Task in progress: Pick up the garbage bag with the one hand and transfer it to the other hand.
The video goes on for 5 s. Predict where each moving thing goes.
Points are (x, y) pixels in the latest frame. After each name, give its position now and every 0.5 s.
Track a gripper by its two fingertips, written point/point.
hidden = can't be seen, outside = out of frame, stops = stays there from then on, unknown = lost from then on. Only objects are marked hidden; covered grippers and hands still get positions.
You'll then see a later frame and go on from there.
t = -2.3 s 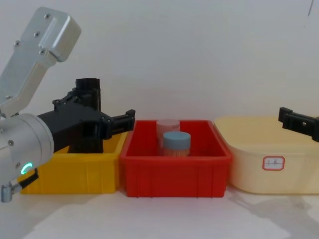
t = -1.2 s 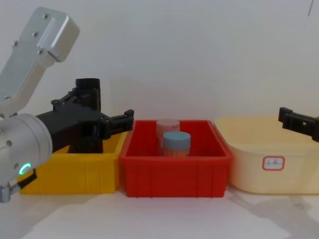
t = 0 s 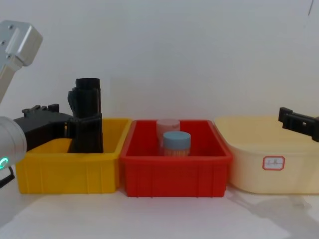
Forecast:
black garbage bag roll: (85, 135) (85, 135) (85, 135) (86, 126) (91, 104) (112, 66) (149, 42) (198, 53) (215, 61) (219, 63) (222, 64)
robot's left gripper: (58, 107)/(99, 116) (58, 102)/(97, 110) (69, 101)/(103, 106) (83, 102)/(103, 105) (86, 74)/(103, 77) (106, 30)/(121, 31) (146, 6)/(161, 4) (195, 15)/(211, 10) (212, 24)/(228, 18) (217, 27)/(233, 21) (219, 27)/(235, 21)
robot's right gripper: (280, 114)/outside (280, 114)/outside (280, 114)/outside (280, 114)/outside (280, 114)/outside (280, 114)/outside (280, 114)/outside (280, 114)/outside (280, 114)/outside (277, 123)/outside (281, 126)/outside

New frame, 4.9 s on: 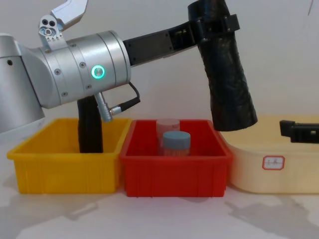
black garbage bag roll: (222, 64) (223, 65) (223, 65) (223, 65) (222, 65) (227, 64) (252, 62) (277, 60) (293, 71) (295, 101) (296, 132)
robot's left gripper: (219, 27)/(234, 21) (219, 28)/(235, 21) (219, 28)/(235, 21) (219, 28)/(235, 21) (219, 28)/(235, 21) (219, 27)/(235, 21) (216, 29)/(241, 19) (209, 31)/(247, 17) (209, 31)/(247, 17) (204, 30)/(241, 15) (161, 27)/(197, 14)
robot's right gripper: (280, 129)/outside (269, 111)/(307, 93) (233, 93)/(269, 78) (215, 89)/(249, 75) (197, 95)/(229, 81) (197, 84)/(217, 78) (206, 70)/(224, 66) (243, 68)/(260, 65) (288, 77)/(310, 72) (314, 83)/outside (302, 74)/outside

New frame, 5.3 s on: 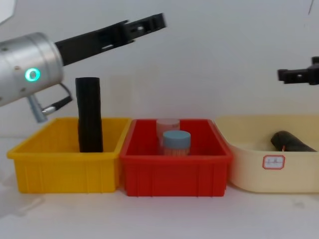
robot's left gripper: (127, 29)/(162, 19) (88, 36)/(123, 30) (76, 39)/(112, 35) (73, 40)/(109, 36) stops
robot's right gripper: (278, 75)/(311, 61) (230, 81)/(259, 69) (179, 99)/(205, 88) (156, 118)/(181, 107) (154, 122)/(179, 110) (152, 137)/(175, 122) (149, 139)/(172, 124) (152, 129)/(175, 115) (159, 139)/(180, 122) (163, 147)/(184, 129) (162, 144)/(178, 130)

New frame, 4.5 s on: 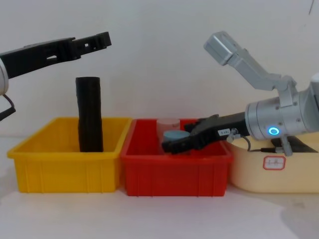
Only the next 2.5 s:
blue-lidded toothpick jar: (176, 154) (176, 151) (174, 139) (193, 100) (241, 89) (267, 146)
robot's right gripper: (163, 147)/(184, 129) (162, 144)/(178, 130) (162, 126)/(177, 116) (183, 83)/(199, 75) (229, 73)/(246, 64) (254, 101)/(279, 88)

